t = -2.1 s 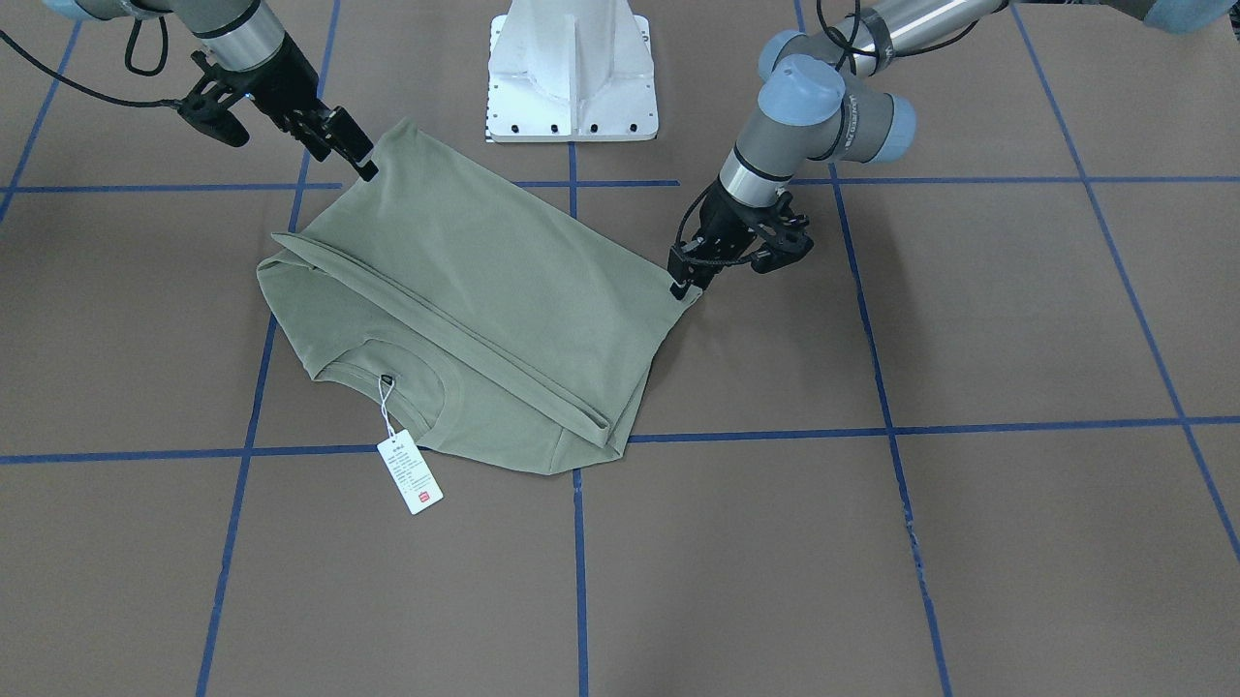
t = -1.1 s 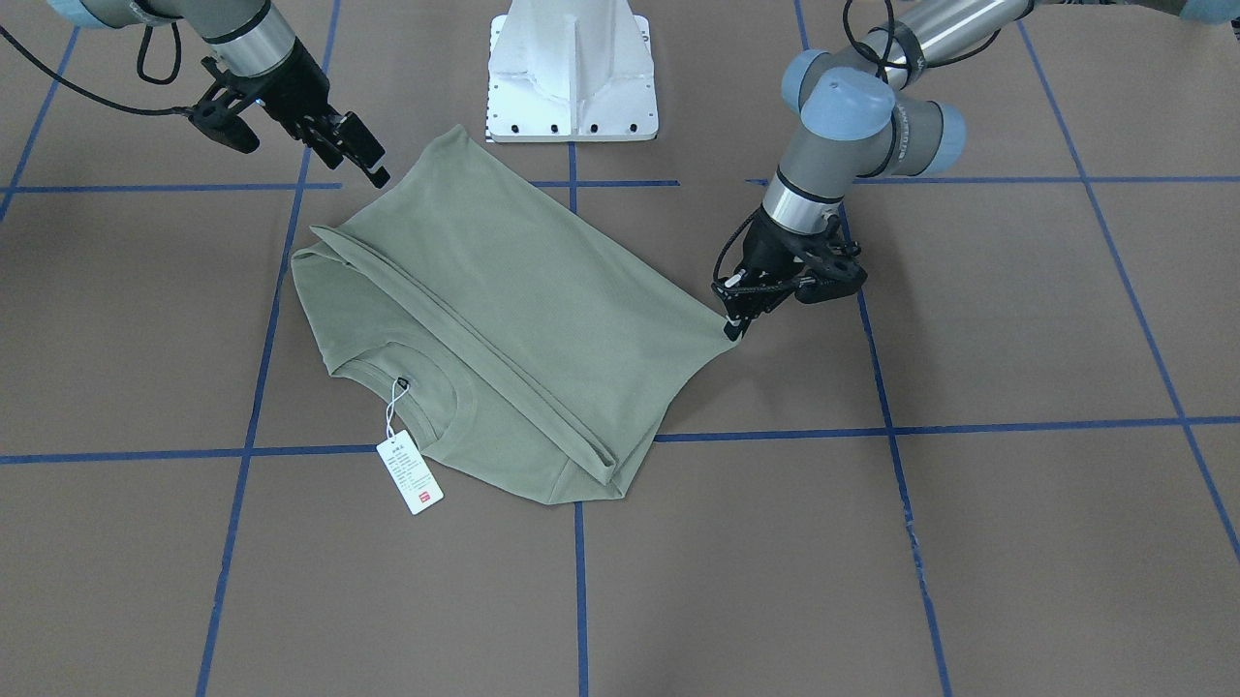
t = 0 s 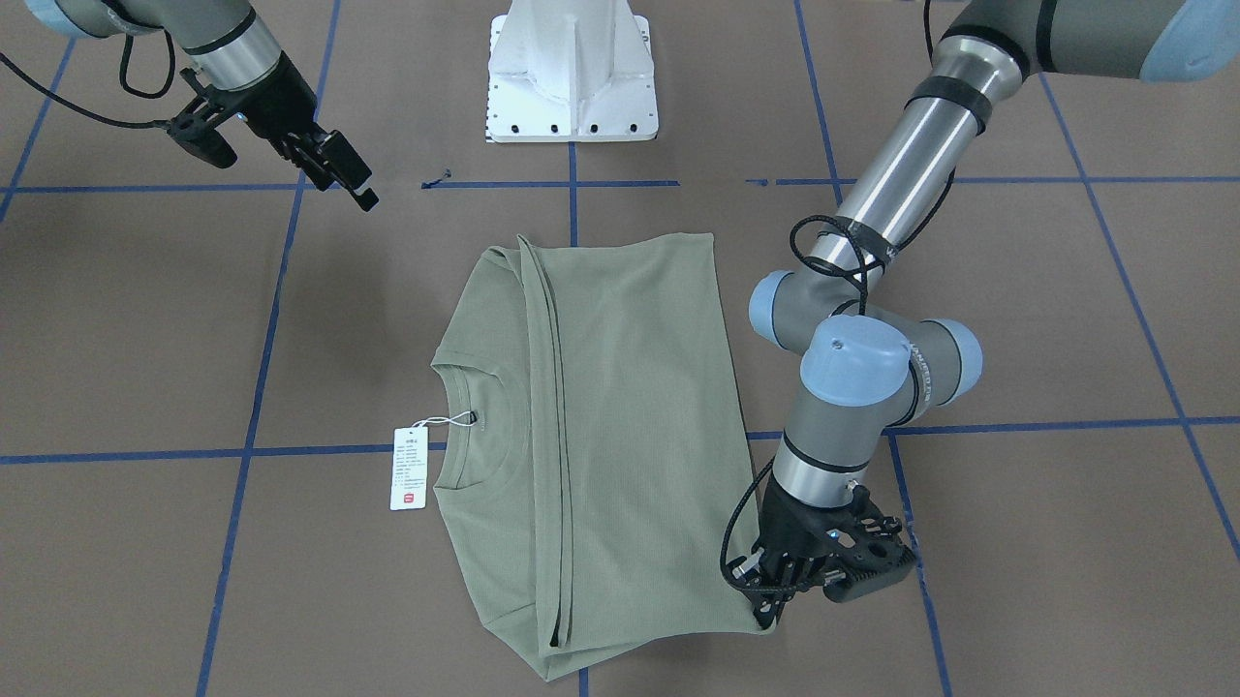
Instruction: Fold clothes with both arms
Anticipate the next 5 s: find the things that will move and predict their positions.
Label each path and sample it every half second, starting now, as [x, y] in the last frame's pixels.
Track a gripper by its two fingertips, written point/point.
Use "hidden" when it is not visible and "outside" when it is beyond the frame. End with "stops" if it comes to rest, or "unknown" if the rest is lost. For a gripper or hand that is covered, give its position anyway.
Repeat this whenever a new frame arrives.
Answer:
robot's left gripper: [766, 622]/[764, 623] [781, 631]/[754, 638] [806, 545]/[777, 549] [828, 523]/[802, 525] [835, 519]/[809, 522] [838, 518]/[812, 521] [840, 518]/[814, 521] [830, 513]/[805, 518] [825, 512]/[800, 517] stops
robot's right gripper: [373, 208]/[332, 190] [405, 236]/[364, 218] [501, 260]/[441, 253] [555, 262]/[489, 276] [554, 266]/[511, 281] [548, 272]/[520, 282] [530, 282]/[529, 283] [493, 286]/[491, 287] [490, 267]/[464, 275] [519, 284]/[454, 302] [546, 339]/[481, 355]

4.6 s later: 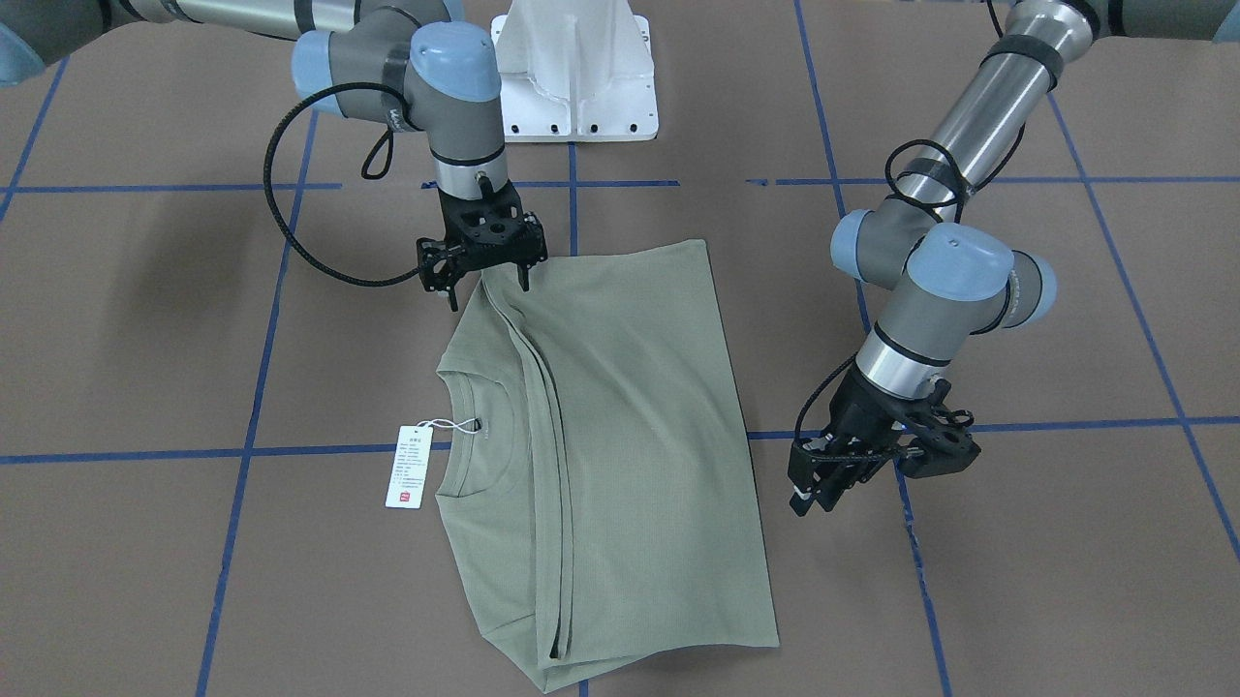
robot's right gripper: [522, 291]/[457, 309] [548, 343]/[484, 359] [549, 363]/[509, 374] [527, 375]/[526, 376] [510, 375]/[509, 375] [498, 363]/[495, 364] [515, 356]/[474, 368] [518, 310]/[450, 318] [533, 281]/[474, 272] [526, 277]/[473, 267] [519, 281]/[477, 271]

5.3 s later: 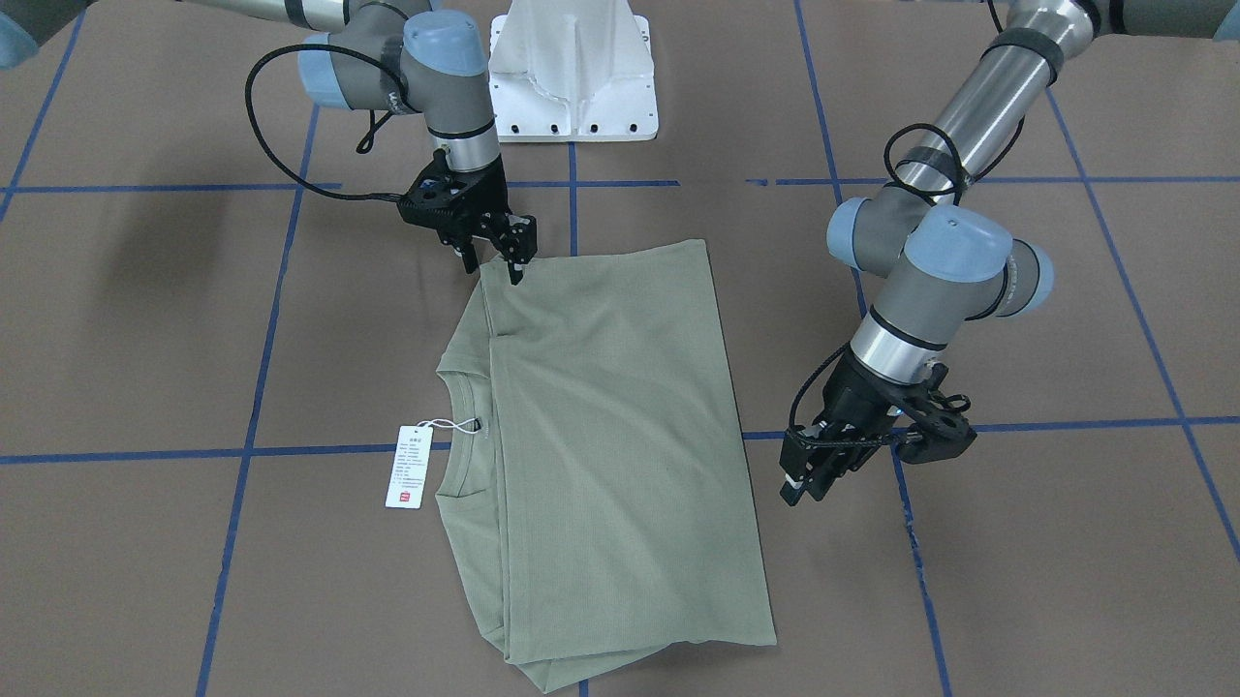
robot's left gripper: [811, 499]/[787, 504] [811, 499]/[786, 504] [811, 499]/[787, 504] [813, 499]/[788, 503] [817, 494]/[793, 498] [820, 493]/[795, 498] [821, 493]/[797, 498] [821, 494]/[796, 498] [821, 493]/[796, 498] [821, 493]/[796, 498] [807, 475]/[784, 479]
robot's right gripper: [516, 283]/[475, 273] [510, 285]/[472, 275] [501, 287]/[476, 280] [496, 285]/[479, 280] [489, 283]/[487, 283] [495, 286]/[478, 282] [494, 290]/[472, 284] [492, 292]/[469, 285] [491, 291]/[470, 284] [484, 287]/[481, 286] [486, 275]/[483, 274]

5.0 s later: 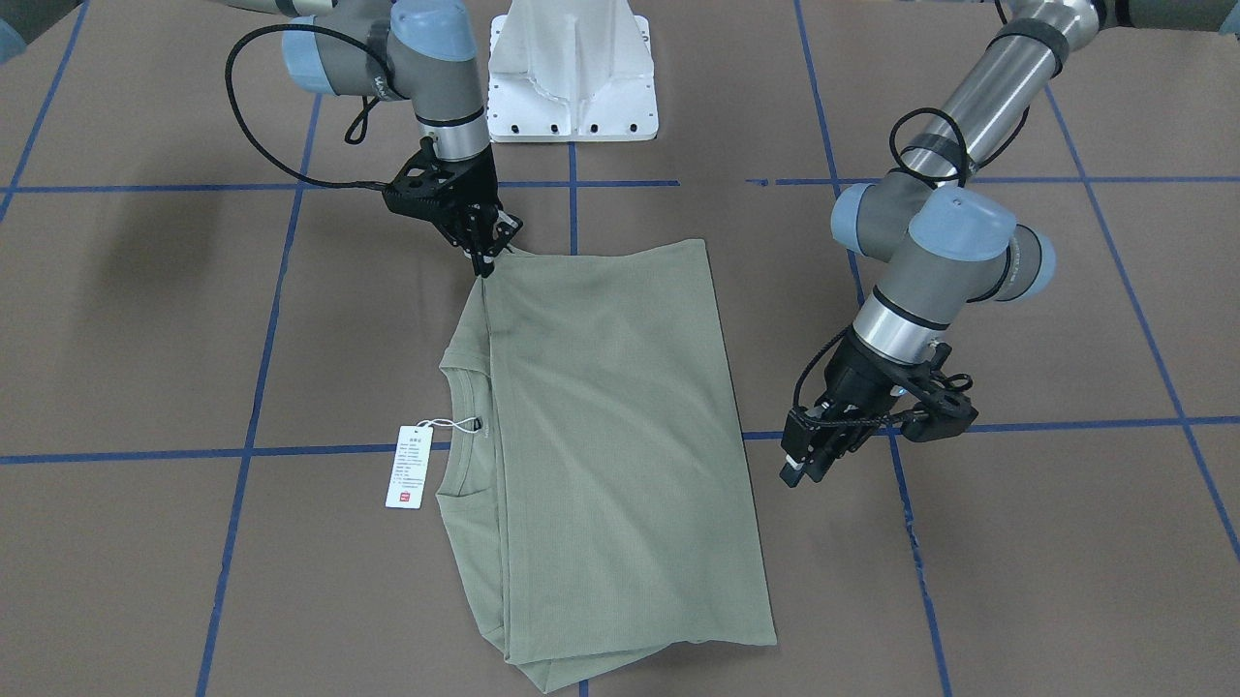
olive green T-shirt with white tag: [601, 455] [592, 442] [584, 429] [579, 422] [579, 422] [579, 422] [578, 414] [574, 386] [567, 347] [567, 387] [569, 417]
robot's left gripper: [809, 478]/[786, 483] [762, 336]/[744, 338] [715, 247]/[698, 250] [691, 233]/[673, 237] [685, 230]/[667, 234] [680, 229]/[666, 233] [672, 226]/[671, 226] [675, 184]/[675, 184] [661, 127]/[660, 127] [681, 249]/[680, 249] [729, 387]/[728, 388]
robot's right gripper: [486, 276]/[484, 275] [467, 252]/[465, 252] [464, 242]/[461, 241] [464, 240]/[462, 240] [465, 240]/[463, 239] [466, 240]/[463, 239] [466, 239]/[464, 239] [469, 215]/[467, 214] [461, 169]/[459, 168] [455, 263]/[453, 263] [460, 387]/[458, 386]

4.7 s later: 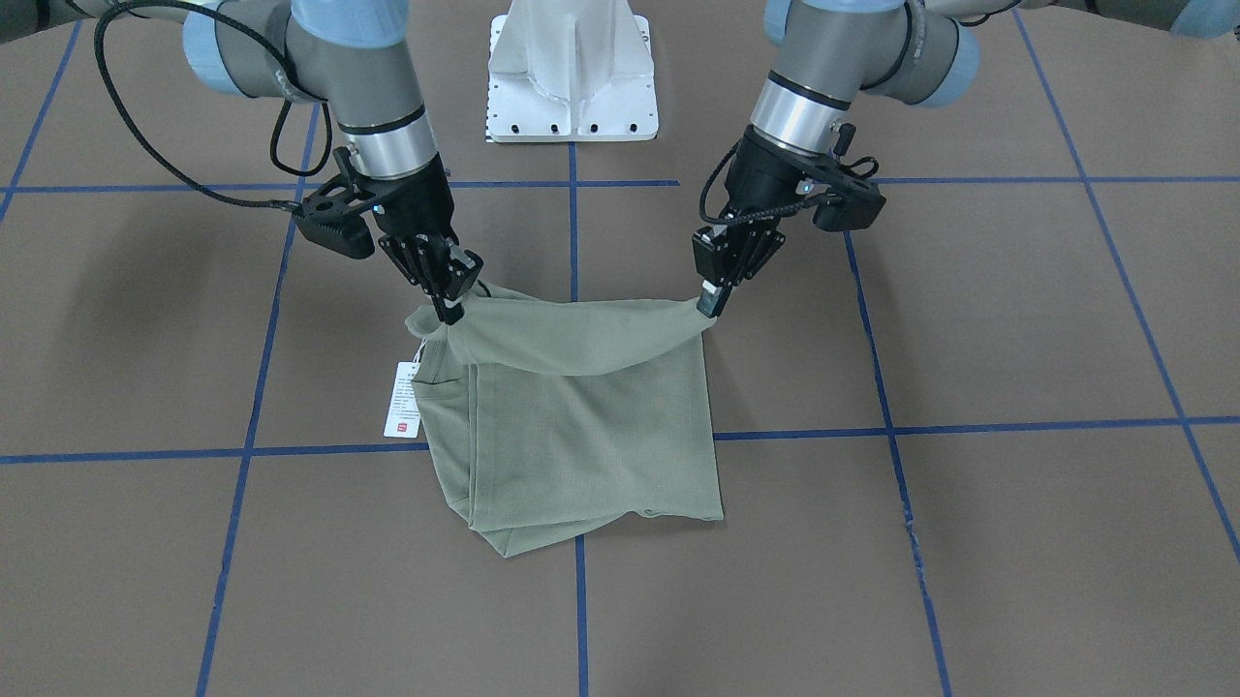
robot's left gripper: [704, 314]/[704, 314] [729, 423]/[728, 423] [739, 494]/[733, 496] [808, 549]/[764, 563] [805, 512]/[758, 520] [821, 484]/[774, 488] [820, 481]/[773, 484] [822, 474]/[775, 477] [822, 473]/[776, 476] [857, 463]/[809, 462] [1019, 449]/[964, 437]
robot's right gripper: [455, 317]/[452, 316] [467, 425]/[465, 423] [471, 485]/[451, 475] [430, 563]/[362, 543] [490, 514]/[428, 499] [540, 449]/[534, 448] [571, 423]/[571, 423] [552, 483]/[552, 483] [495, 565]/[495, 565] [406, 581]/[406, 581] [141, 549]/[141, 549]

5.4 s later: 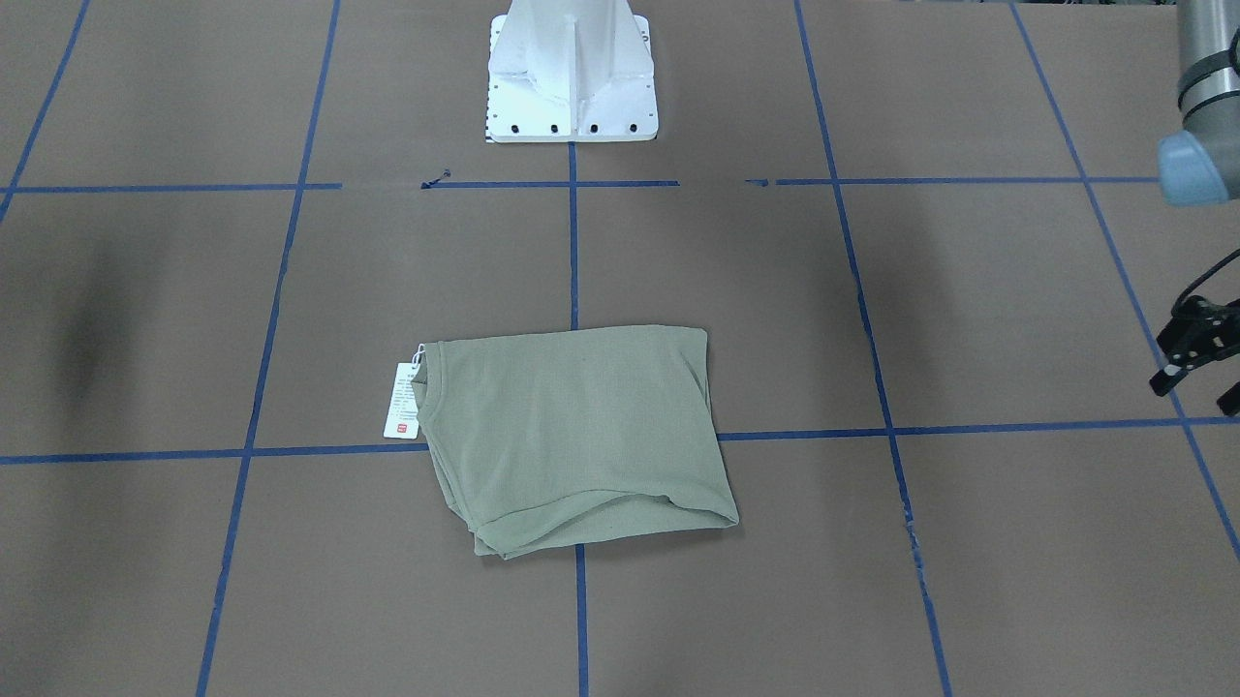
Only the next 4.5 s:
robot's left gripper: [1218, 411]/[1154, 392] outside outside outside outside outside outside outside/[1238, 215] outside/[1228, 232] outside/[1227, 262]

